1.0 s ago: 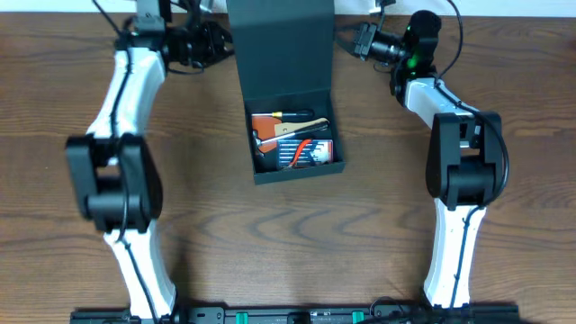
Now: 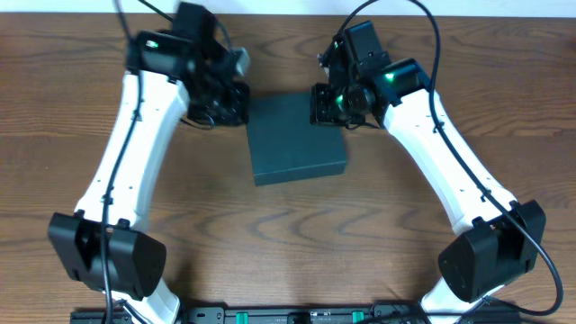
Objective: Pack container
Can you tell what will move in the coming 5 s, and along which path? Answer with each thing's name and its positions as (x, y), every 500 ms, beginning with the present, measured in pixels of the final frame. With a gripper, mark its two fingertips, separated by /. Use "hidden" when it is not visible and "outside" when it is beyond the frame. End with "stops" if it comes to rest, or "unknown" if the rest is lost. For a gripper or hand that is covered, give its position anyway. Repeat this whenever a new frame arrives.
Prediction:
left gripper: (245, 101)/(243, 121) (263, 133)/(258, 156) (176, 161)/(195, 173) (82, 190)/(126, 189) (1, 221)/(70, 210) (9, 265)/(95, 256) stops
right gripper: (313, 121)/(315, 94) (318, 141)/(318, 116) (382, 164)/(404, 145) (450, 188)/(496, 174) (506, 217)/(574, 206) (490, 269)/(566, 247) (488, 271)/(565, 249) (465, 253)/(536, 234) (434, 228)/(497, 214) (404, 202)/(458, 194) (392, 199)/(442, 193)

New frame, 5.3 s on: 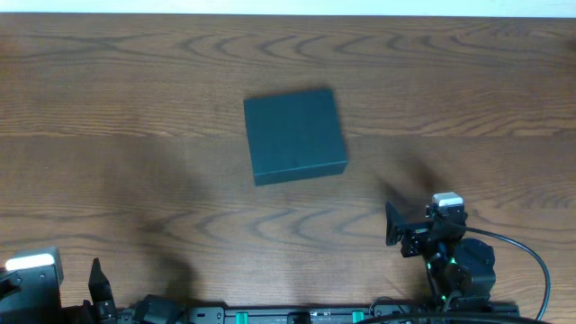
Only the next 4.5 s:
left gripper: (13, 265)/(96, 258) (13, 265)/(96, 258) (11, 264)/(96, 255) (5, 256)/(95, 238) (91, 177)/(157, 168) (126, 182)/(181, 177) (129, 184)/(183, 179) (131, 186)/(184, 181) stops
right gripper: (388, 202)/(436, 198) (385, 217)/(429, 210) (384, 223)/(427, 214) stops

